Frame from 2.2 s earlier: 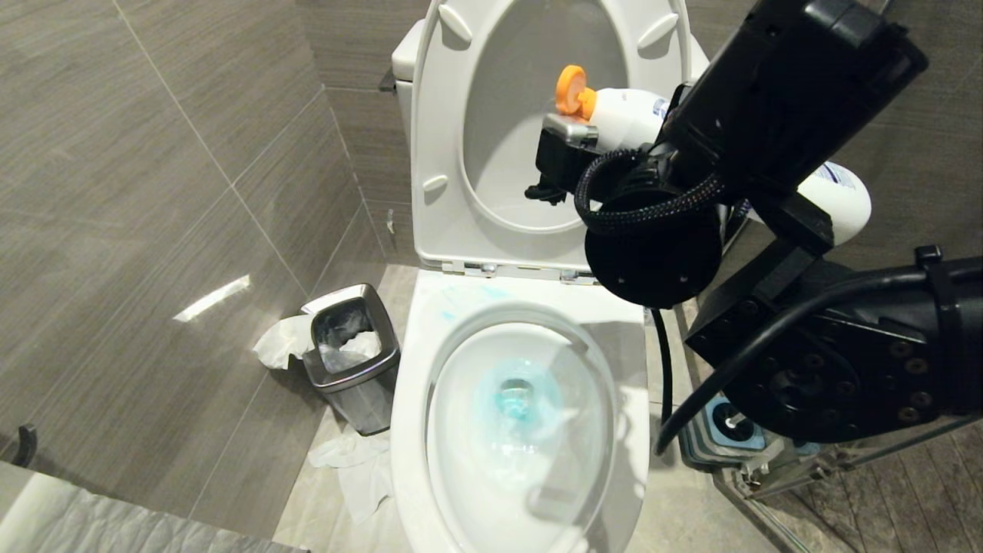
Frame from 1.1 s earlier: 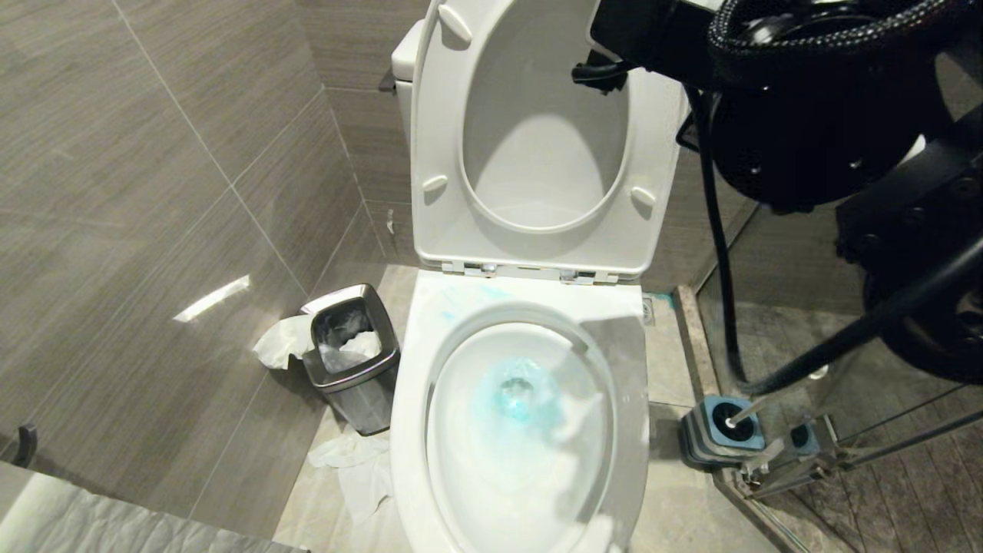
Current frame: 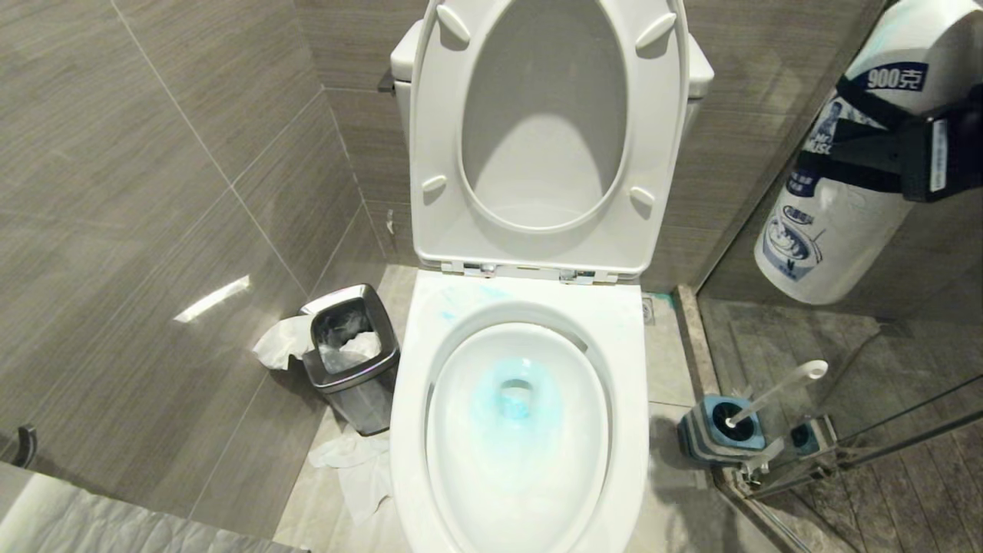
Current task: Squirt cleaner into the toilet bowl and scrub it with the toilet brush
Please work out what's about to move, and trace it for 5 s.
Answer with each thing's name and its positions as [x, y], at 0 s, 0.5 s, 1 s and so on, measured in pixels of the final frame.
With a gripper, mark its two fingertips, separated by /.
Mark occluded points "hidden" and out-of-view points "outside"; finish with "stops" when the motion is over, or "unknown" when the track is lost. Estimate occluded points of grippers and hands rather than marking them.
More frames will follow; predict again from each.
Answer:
white cleaner bottle with orange cap: [860, 154] [905, 210] [859, 185] [834, 205] [813, 232] [792, 259] [773, 259] [754, 258] [742, 257] [743, 246] [745, 240]
toilet brush with dark bristles: [762, 406] [762, 406] [762, 406] [762, 406] [762, 406] [762, 406] [777, 392] [792, 379] [810, 365] [834, 356] [862, 346]
robot's right gripper: [836, 143]/[889, 125] [902, 190]/[959, 185] [841, 164]/[886, 164] [800, 220]/[839, 216] [781, 246]/[819, 240] [773, 256]/[809, 251] [753, 255]/[788, 250] [733, 253]/[766, 248] [724, 253]/[756, 247] [721, 239]/[753, 234] [719, 228]/[750, 223]

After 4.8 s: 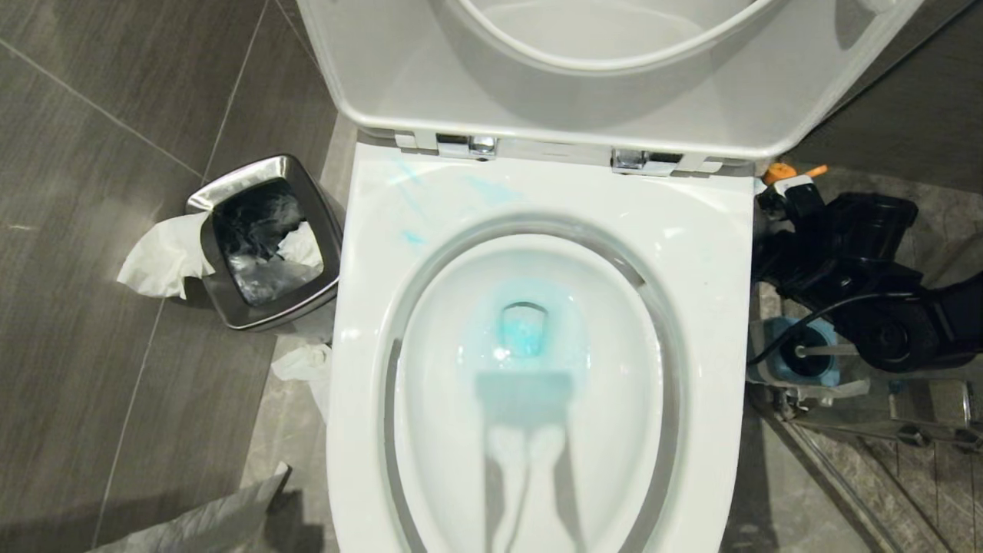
toilet brush with dark bristles: [849, 350] [880, 341] [903, 335] stops
robot's right gripper: [720, 237]/[751, 231] [712, 208]/[744, 202] [707, 187]/[739, 181] [707, 162]/[740, 156] [707, 166]/[739, 159] [705, 167]/[738, 160] [696, 174]/[752, 162] [697, 188]/[763, 173] [702, 238]/[770, 221] [736, 254]/[815, 234] [807, 241]/[863, 230]

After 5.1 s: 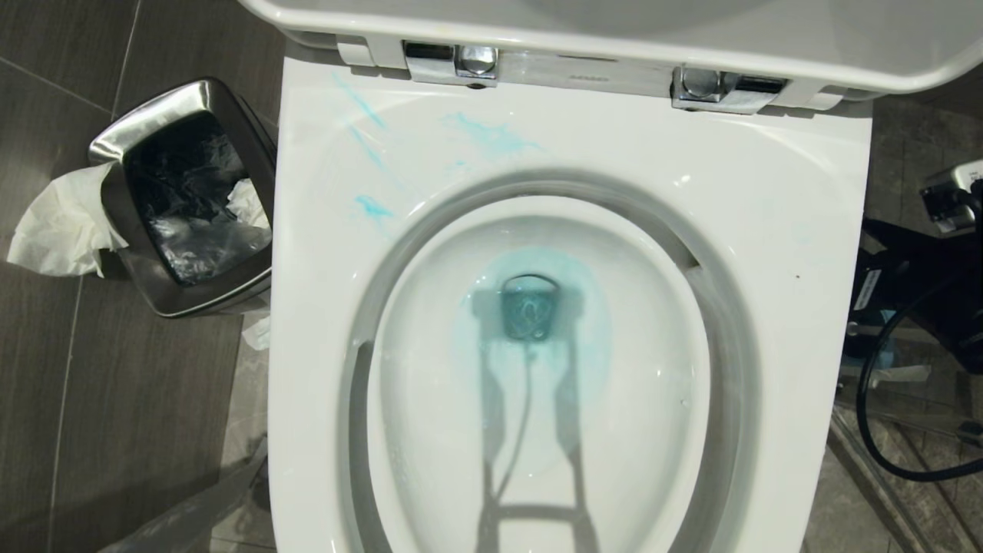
robot's right gripper: [817, 238]/[863, 229] [845, 227]/[847, 227] [878, 210]/[880, 209] outside outside outside outside outside outside outside outside

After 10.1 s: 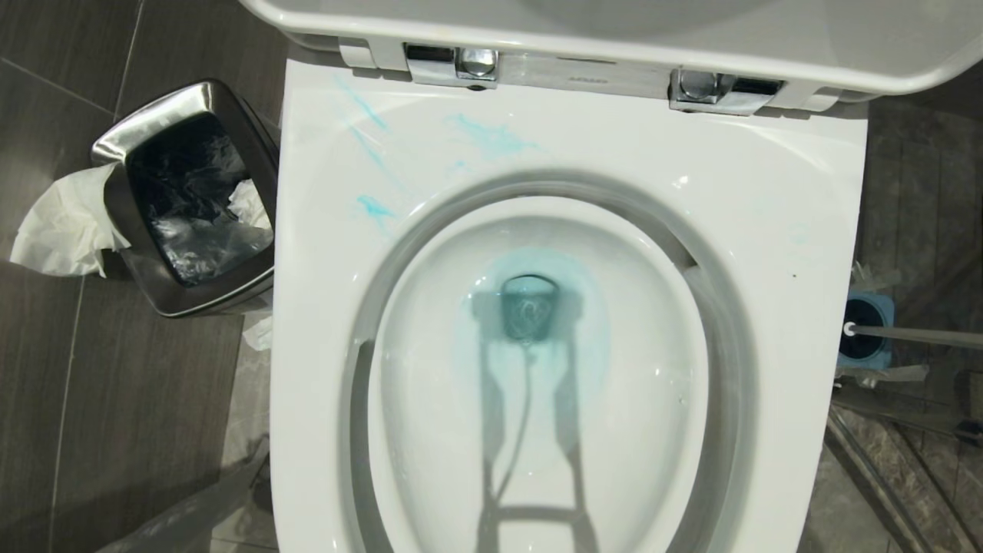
robot's right gripper: outside outside outside [935, 525]/[937, 525] [892, 442]/[894, 442] [899, 439]/[934, 431] [922, 448]/outside [943, 417]/outside [945, 382]/outside [939, 358]/outside [954, 321]/outside

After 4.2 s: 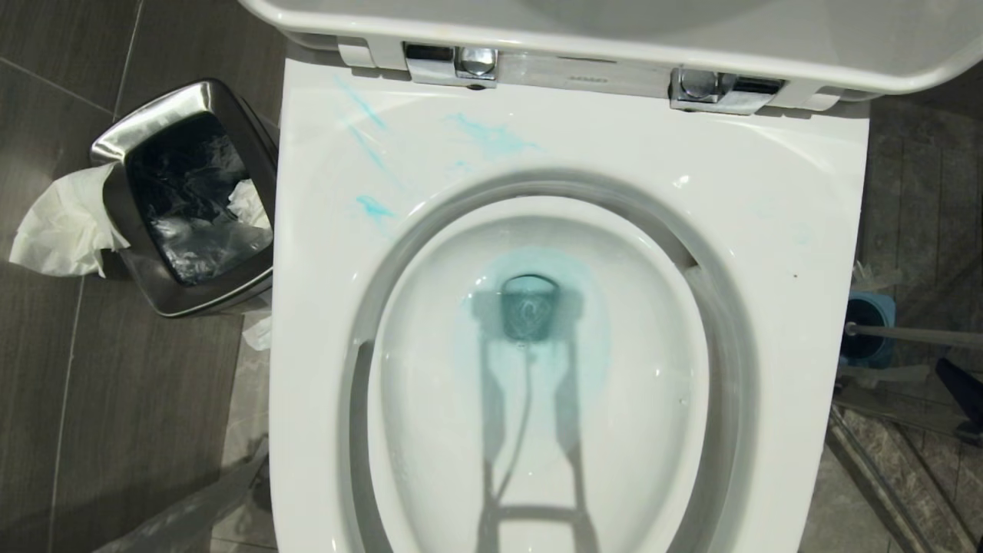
toilet brush with dark bristles: [909, 333] [909, 332] [909, 331] [911, 328] [915, 326] [922, 318] [919, 305] [918, 277] [927, 230] [930, 200] [933, 169]
robot's right gripper: [944, 371]/outside [943, 344]/outside [958, 320]/outside outside outside outside outside outside outside outside outside

